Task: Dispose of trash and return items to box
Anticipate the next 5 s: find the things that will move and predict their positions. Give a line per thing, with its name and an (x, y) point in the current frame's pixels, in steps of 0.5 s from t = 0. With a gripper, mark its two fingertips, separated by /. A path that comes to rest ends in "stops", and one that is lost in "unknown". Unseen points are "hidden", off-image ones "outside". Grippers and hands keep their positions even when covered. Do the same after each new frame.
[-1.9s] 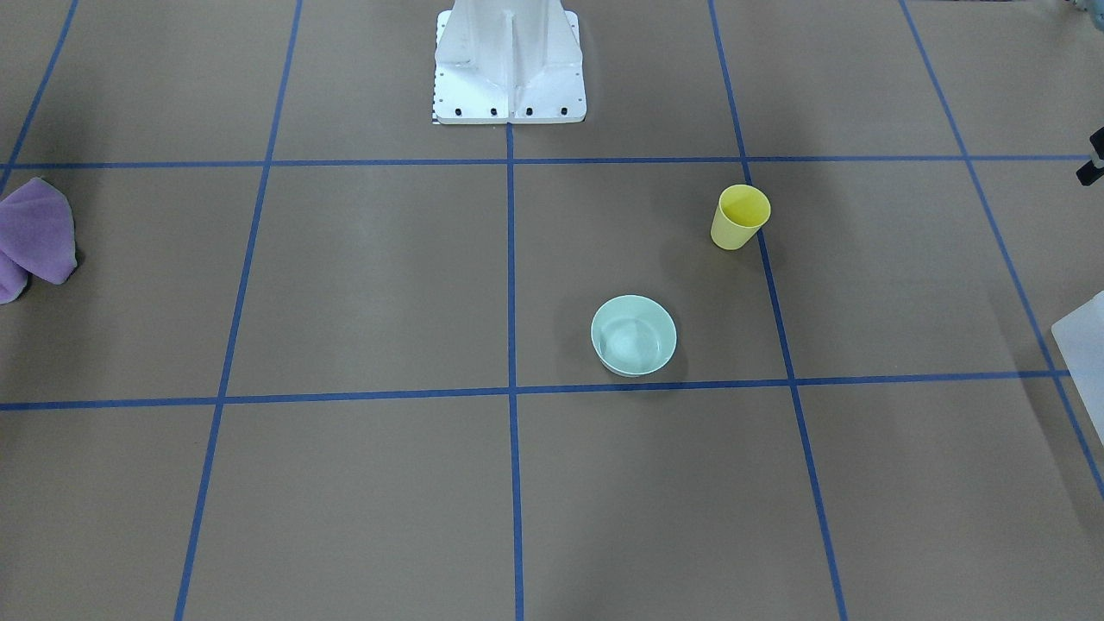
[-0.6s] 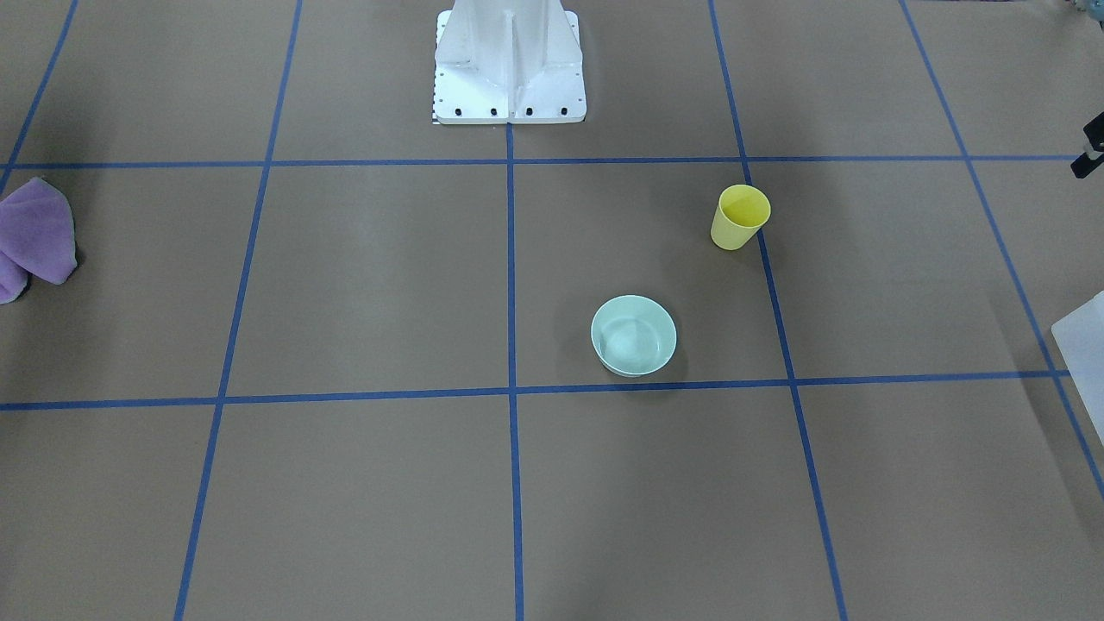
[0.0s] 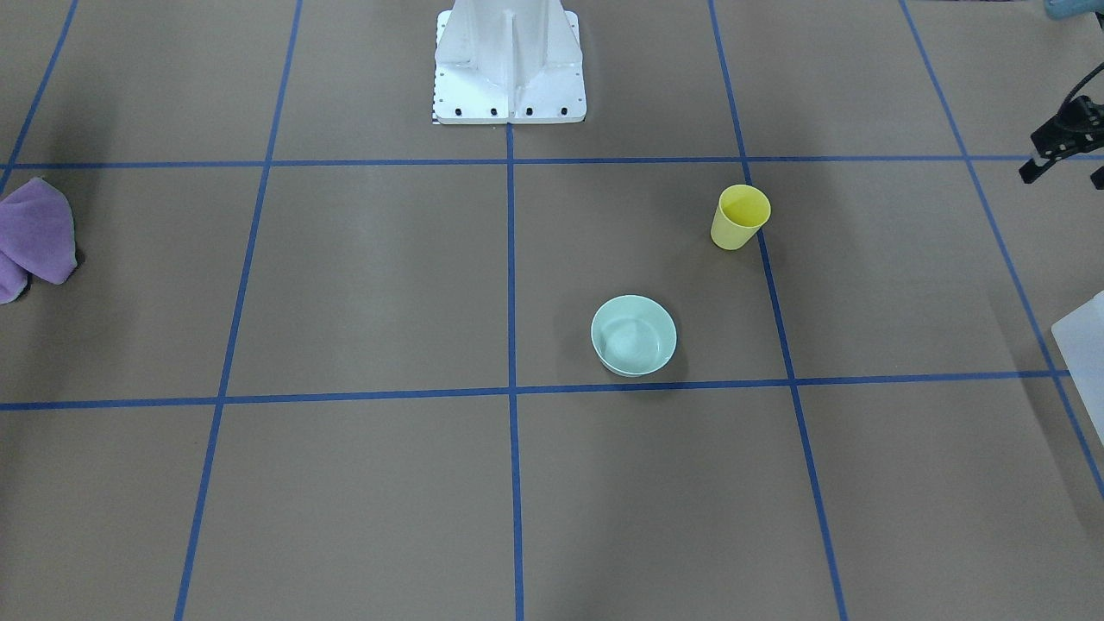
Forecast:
yellow cup: (740, 217) (740, 217) (740, 217) (739, 217) (739, 216) (738, 215) (738, 214) (736, 214) (770, 214) (858, 218) (1082, 260)
robot's left gripper: (1091, 186)/(1024, 180) (914, 194)/(850, 194) (823, 204)/(765, 207) (805, 221)/(749, 223) (798, 218)/(745, 221) (794, 204)/(741, 205) (797, 209)/(746, 212) (780, 211)/(740, 214) (756, 206)/(754, 206) (883, 214)/(881, 214) outside
robot's right gripper: outside outside outside outside outside outside outside outside outside outside (54, 257)/outside

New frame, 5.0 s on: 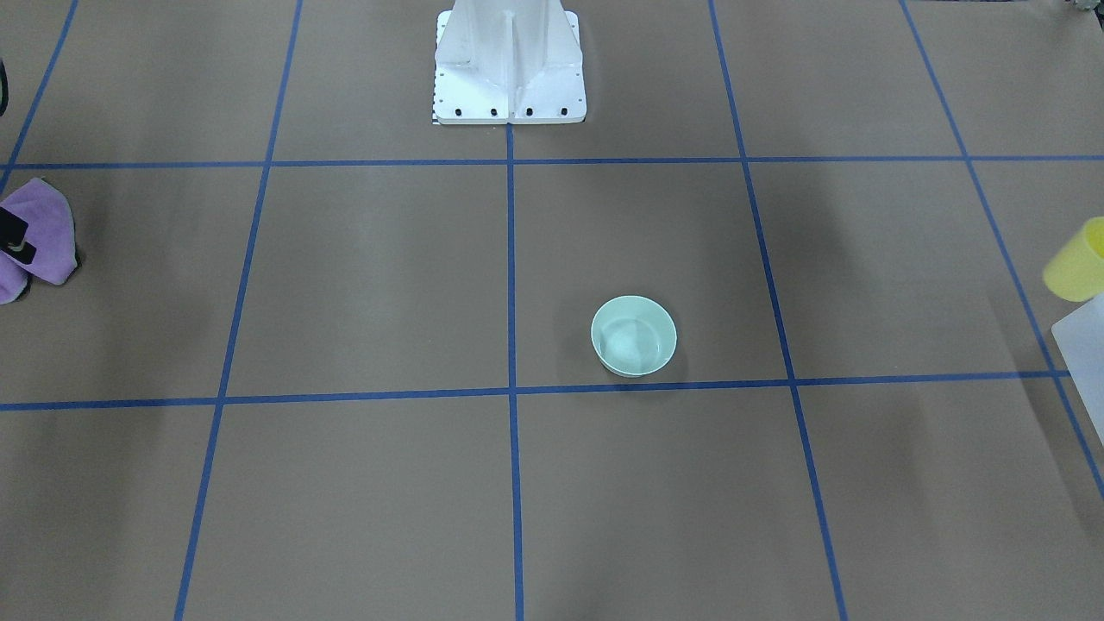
robot's left gripper: outside outside outside outside outside outside outside (1097, 400)/(1037, 402) (888, 368)/(831, 377) (767, 343)/(712, 353) (706, 314)/(652, 321)
robot's right gripper: (54, 257)/outside (113, 266)/(46, 264) (100, 270)/(32, 267) (42, 243)/outside (27, 240)/outside (27, 243)/(8, 242) (6, 235)/(4, 235) outside outside outside outside

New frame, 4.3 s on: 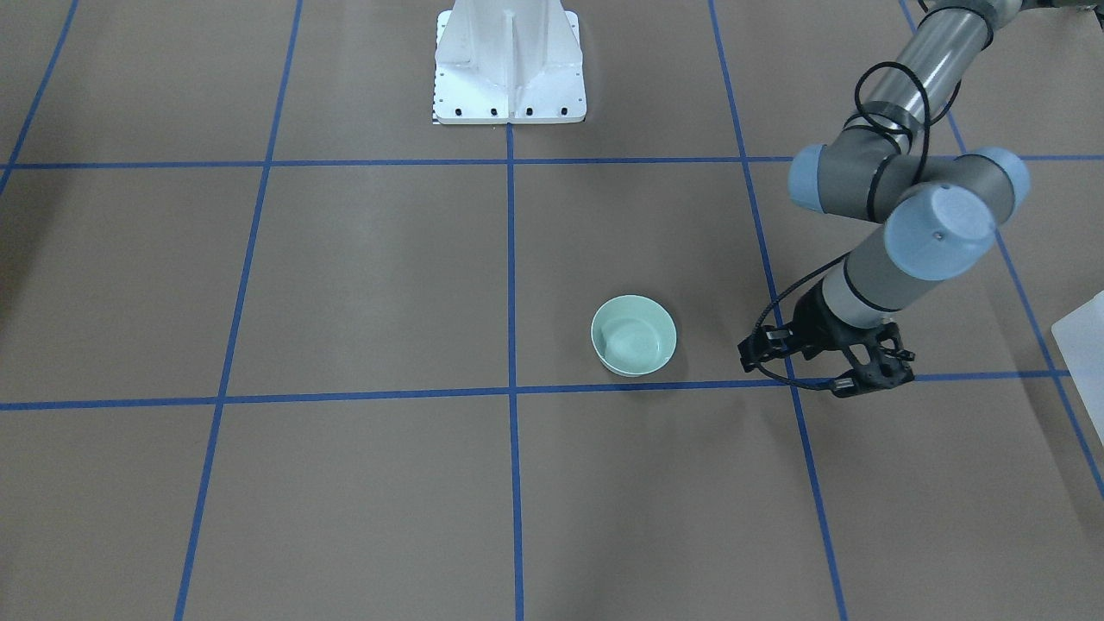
mint green bowl: (633, 335) (631, 331) (629, 328) (626, 324) (789, 329) (962, 334) (1057, 336) hidden hidden hidden hidden
robot's left gripper: (805, 354)/(750, 364) (723, 322)/(669, 329) (694, 312)/(644, 318) (667, 316)/(656, 318) (706, 326)/(705, 326) (936, 330)/(935, 330) outside outside outside outside outside

